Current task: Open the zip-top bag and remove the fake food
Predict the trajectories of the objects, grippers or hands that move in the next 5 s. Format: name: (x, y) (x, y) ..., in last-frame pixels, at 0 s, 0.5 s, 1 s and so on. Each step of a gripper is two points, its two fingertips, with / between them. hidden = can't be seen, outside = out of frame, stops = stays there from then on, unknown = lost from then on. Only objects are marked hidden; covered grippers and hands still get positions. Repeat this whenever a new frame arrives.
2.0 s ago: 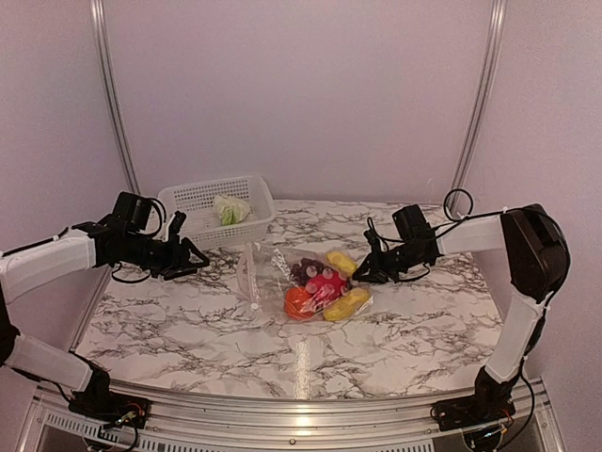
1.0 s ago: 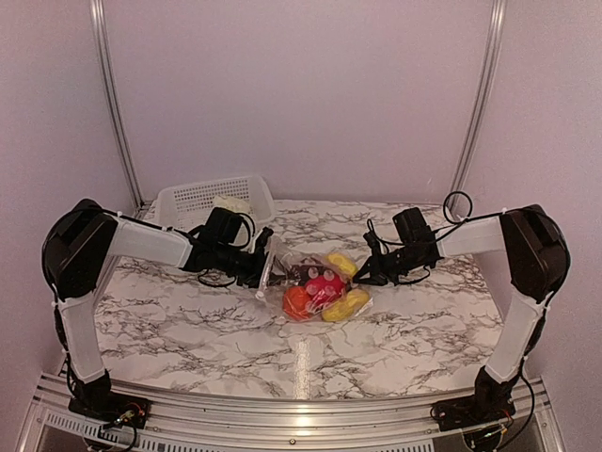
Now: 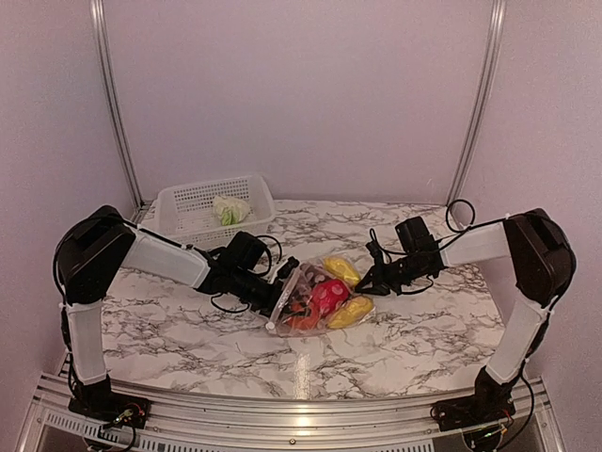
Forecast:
clear zip-top bag: (318, 298) (310, 294) (307, 292) (307, 292) (306, 292) (306, 293) (305, 293) (305, 293) (307, 292) (311, 295) (312, 301)
orange toy fruit: (302, 315) (276, 294) (253, 283) (225, 254) (201, 217) (194, 218) (186, 219) (182, 216) stops
red toy pepper: (329, 296) (316, 300) (310, 301) (311, 301) (312, 300) (312, 300) (313, 300) (312, 299) (310, 301) (309, 305) (308, 308)
robot's left gripper: (292, 316)/(309, 314) (269, 300)/(285, 296) (245, 282)/(262, 277) (219, 269)/(235, 261) (183, 193)/(201, 181) (185, 213)/(206, 207) (181, 202)/(210, 195) (203, 263)/(217, 258) (247, 292)/(254, 289) (294, 301)/(308, 297) (293, 313)/(315, 317)
robot's right gripper: (355, 290)/(355, 290) (358, 289)/(358, 289) (363, 284)/(363, 284) (363, 282)/(363, 282) (363, 281)/(363, 281) (361, 278)/(361, 278) (361, 278)/(361, 278) (360, 278)/(360, 278) (359, 283)/(359, 283) (353, 288)/(353, 288) (353, 291)/(353, 291)

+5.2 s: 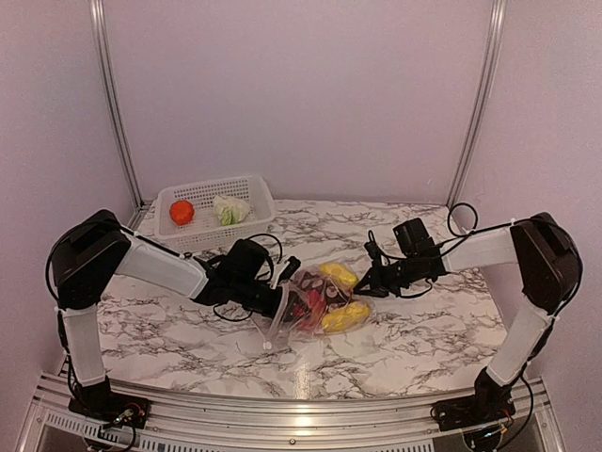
clear zip-top bag: (312, 303) (312, 302) (312, 301) (312, 300) (312, 300) (311, 301) (307, 301) (304, 301) (306, 301) (303, 299) (297, 296)
red toy pepper: (307, 310) (266, 265) (225, 220) (199, 198) (205, 224) stops
purple toy grapes: (325, 291) (326, 290) (327, 290) (328, 289) (328, 289) (326, 289) (322, 291) (320, 293) (322, 294) (318, 294) (309, 294)
yellow toy corn: (345, 316) (349, 316) (353, 316) (356, 315) (356, 315) (352, 317) (344, 320) (333, 325) (329, 326) (327, 324) (325, 321)
yellow toy corn: (340, 277) (344, 276) (349, 275) (352, 275) (352, 275) (350, 276) (347, 279) (345, 286) (346, 288) (341, 282) (329, 274)
robot's left gripper: (294, 312)/(309, 315) (254, 296)/(267, 296) (196, 220)/(210, 213) (192, 207)/(207, 200) (185, 221)/(212, 212) (200, 247)/(213, 242) (251, 302)/(257, 299) (288, 293)/(299, 286) (305, 297)/(319, 289) (296, 292)/(298, 291) (280, 289)/(281, 288)
robot's right gripper: (354, 291)/(354, 291) (368, 288)/(368, 288) (368, 287)/(368, 287) (368, 287)/(368, 287) (368, 287)/(368, 287) (367, 287)/(367, 287) (357, 295)/(357, 295) (352, 306)/(352, 306) (351, 311)/(351, 311) (354, 305)/(354, 305) (351, 287)/(351, 287)

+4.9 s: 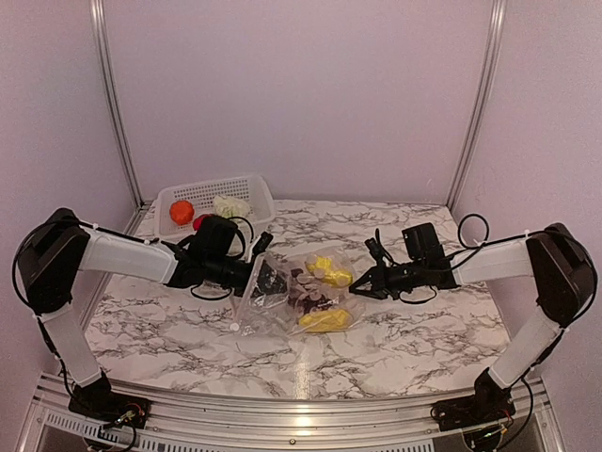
clear zip-top bag: (296, 294) (297, 301) (302, 298) (304, 298) (306, 300) (307, 298) (308, 296) (307, 292) stops
purple toy grapes: (309, 293) (310, 298) (313, 295) (309, 297) (308, 297) (284, 299) (282, 296) (271, 281) (245, 246) (199, 191) (189, 202)
yellow toy corn: (325, 320) (327, 324) (328, 322) (330, 323) (332, 322) (334, 318) (335, 318) (336, 315) stops
yellow toy corn: (330, 271) (325, 281) (335, 283) (334, 284) (336, 284) (334, 282) (335, 283) (334, 282) (337, 280) stops
robot's left gripper: (284, 288)/(286, 288) (282, 298)/(283, 297) (284, 293)/(299, 288) (293, 310)/(309, 306) (293, 307)/(297, 306) (267, 310)/(270, 310) (268, 301)/(268, 301) (255, 282)/(256, 283) (246, 243)/(246, 243) (197, 174)/(198, 174) (185, 196)/(185, 196)
robot's right gripper: (353, 289)/(353, 289) (352, 291)/(352, 291) (354, 300)/(354, 300) (354, 301)/(354, 301) (357, 302)/(357, 302) (366, 296)/(366, 296) stops

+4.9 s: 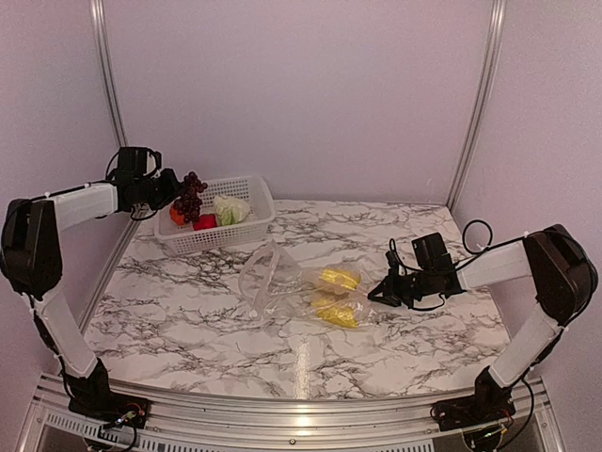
clear zip-top bag: (307, 289) (305, 289) (304, 292) (304, 293) (309, 292) (309, 293) (308, 294) (302, 298) (300, 302) stops
purple toy grapes: (189, 198) (189, 220) stops
yellow toy corn: (335, 313) (335, 311) (336, 308) (336, 308) (333, 304) (332, 302) (332, 301) (329, 308) stops
yellow toy corn: (339, 280) (335, 278) (330, 275) (329, 275) (332, 275) (329, 274) (324, 276) (321, 278) stops
robot's left gripper: (185, 188)/(185, 188) (180, 209)/(194, 200) (197, 244)/(206, 238) (240, 285)/(244, 283) (280, 289)/(284, 287) (301, 301)/(308, 297) (310, 306)/(313, 305) (288, 290)/(288, 290) (276, 297)/(283, 297) (283, 306)/(290, 313) (294, 314)/(301, 325)
robot's right gripper: (369, 296)/(369, 296) (368, 292)/(368, 292) (364, 272)/(376, 281) (370, 300)/(382, 308) (359, 313)/(363, 315) (355, 312)/(355, 312) (352, 313)/(352, 313) (354, 316)/(354, 316) (354, 307)/(364, 311) (353, 307)/(364, 312) (349, 313)/(350, 313)

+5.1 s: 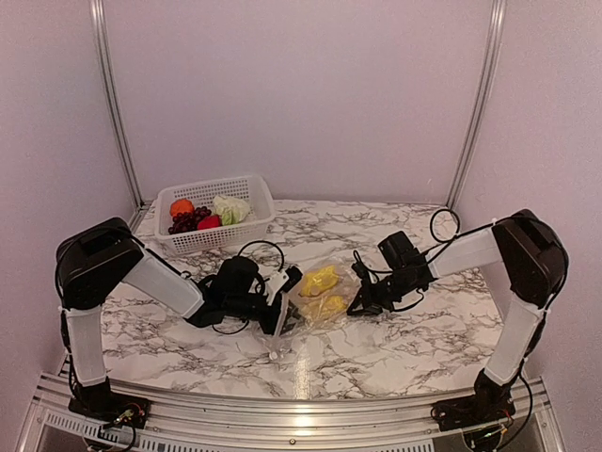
clear zip-top bag: (305, 304) (307, 306) (296, 309) (299, 308) (313, 307) (316, 303) (319, 300) (312, 303) (305, 307) (312, 311) (317, 307)
yellow toy corn: (325, 309) (325, 308) (311, 310) (307, 307) (311, 304) (314, 301) (318, 298) (312, 300) (307, 302) (289, 317) (267, 322)
yellow toy corn: (318, 282) (322, 283) (307, 286) (308, 283) (318, 278) (322, 276) (325, 274) (320, 277) (315, 280) (320, 281) (334, 277)
robot's left gripper: (298, 311)/(306, 323) (313, 311)/(317, 317) (292, 312)/(297, 320) (287, 313)/(294, 324) (274, 322)/(282, 335) (284, 306)/(297, 322) (298, 297)/(312, 312) (306, 307)/(311, 313) (291, 305)/(296, 312) (269, 324)/(273, 331) (250, 327)/(254, 334)
robot's right gripper: (348, 313)/(348, 313) (344, 316)/(344, 316) (345, 307)/(345, 307) (348, 308)/(348, 308) (362, 308)/(362, 308) (364, 310)/(364, 310) (365, 311)/(365, 311) (366, 313)/(366, 313) (357, 306)/(357, 306) (365, 309)/(365, 309) (377, 306)/(377, 306)

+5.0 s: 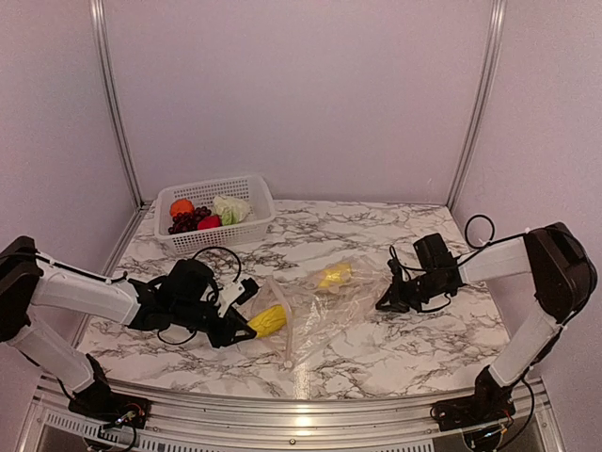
clear zip-top bag: (317, 307) (334, 295) (331, 295) (320, 297) (317, 301) (318, 305) (321, 306) (322, 308) (319, 309) (318, 314) (324, 319)
yellow toy corn: (266, 322) (233, 271) (233, 183) (246, 209) (251, 218) stops
yellow toy corn: (334, 277) (355, 268) (353, 268) (342, 270) (341, 275) (345, 281) (345, 282) (342, 283) (324, 298) (316, 307) (302, 310)
robot's left gripper: (250, 327)/(254, 334) (217, 284)/(223, 288) (226, 193)/(234, 191) (240, 217)/(253, 214) (220, 215)/(246, 206) (230, 284)/(240, 279) (266, 304)/(272, 300) (292, 304)/(297, 300) (302, 299)/(310, 291) (305, 313)/(318, 308) (296, 315)/(307, 313)
robot's right gripper: (377, 306)/(377, 306) (393, 298)/(393, 298) (391, 300)/(391, 300) (379, 302)/(379, 302) (375, 314)/(378, 315) (381, 316)/(398, 325) (380, 271)/(397, 283) (356, 275)/(366, 282) (342, 292)/(342, 292) (340, 300)/(340, 300) (347, 300)/(347, 300)

